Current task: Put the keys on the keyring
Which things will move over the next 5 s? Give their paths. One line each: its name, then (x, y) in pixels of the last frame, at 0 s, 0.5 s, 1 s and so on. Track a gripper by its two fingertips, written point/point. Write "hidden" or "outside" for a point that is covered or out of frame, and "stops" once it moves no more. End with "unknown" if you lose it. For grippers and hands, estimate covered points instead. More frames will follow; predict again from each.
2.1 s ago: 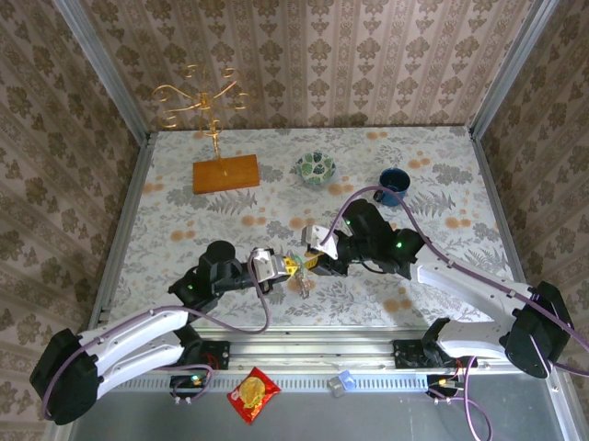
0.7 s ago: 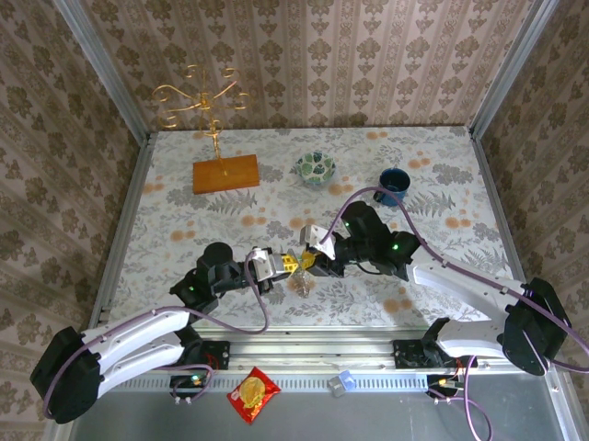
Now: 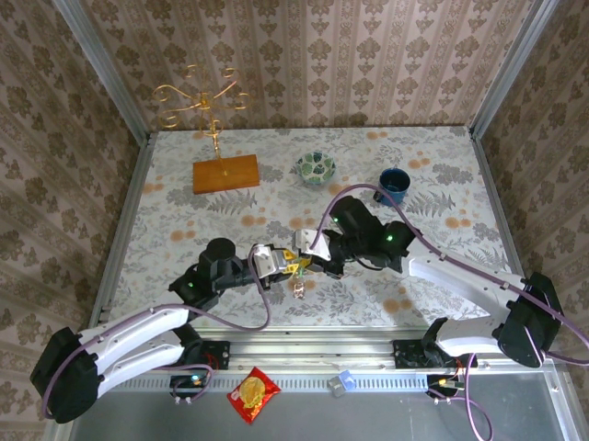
grey metal keyring plate: (298, 276) (302, 277) (301, 276) (301, 276) (302, 276) (303, 276) (299, 274) (302, 275) (304, 276) (295, 278) (264, 283)
key with green tag: (299, 275) (300, 278) (299, 278) (299, 277) (299, 276) (299, 276) (297, 274) (298, 274) (299, 273) (291, 280) (259, 299)
key with green tag: (300, 267) hidden (299, 259) (300, 260) (301, 263) (303, 266) (302, 265) (303, 262) (306, 261) (297, 268) (269, 284)
robot's left gripper: (296, 258)/(298, 264) (297, 265)/(297, 266) (297, 264)/(297, 264) (297, 264)/(297, 264) (297, 264)/(297, 264) (298, 262)/(298, 262) (298, 260)/(298, 260) (297, 261)/(297, 261) (296, 264)/(296, 264) (278, 244)/(287, 260) (204, 221)/(229, 227)
robot's right gripper: (302, 263)/(302, 263) (301, 266)/(301, 260) (306, 266)/(307, 259) (306, 262)/(306, 261) (309, 268)/(310, 260) (305, 274)/(307, 263) (298, 271)/(300, 263) (303, 267)/(303, 266) (307, 264)/(307, 263) (312, 260)/(312, 260) (275, 269)/(275, 269)

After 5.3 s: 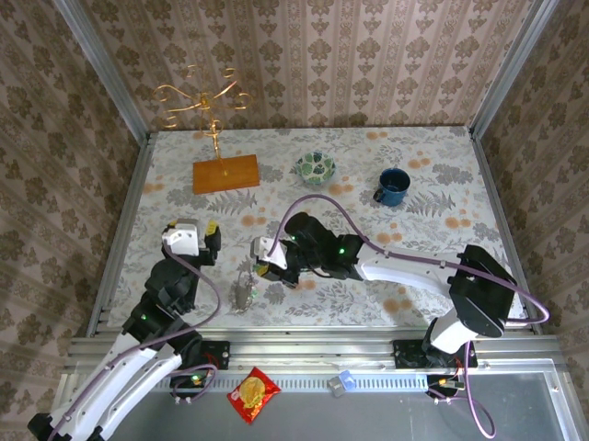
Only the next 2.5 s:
grey metal keyring plate: (245, 286) (270, 275) (283, 276) (294, 277) stops
key with green tag: (239, 310) (236, 287) (255, 267) (271, 252) stops
key with green tag: (252, 293) (299, 265) (318, 271) (333, 277) stops
robot's left gripper: (184, 220)/(210, 221) (189, 222)/(214, 222) (192, 222)/(217, 223) (178, 222)/(215, 221) (168, 224)/(202, 221) (177, 214)/(209, 214)
robot's right gripper: (260, 271)/(260, 270) (306, 264)/(306, 264) (337, 276)/(337, 269) (362, 232)/(375, 220) (381, 217)/(409, 210) (390, 207)/(421, 204)

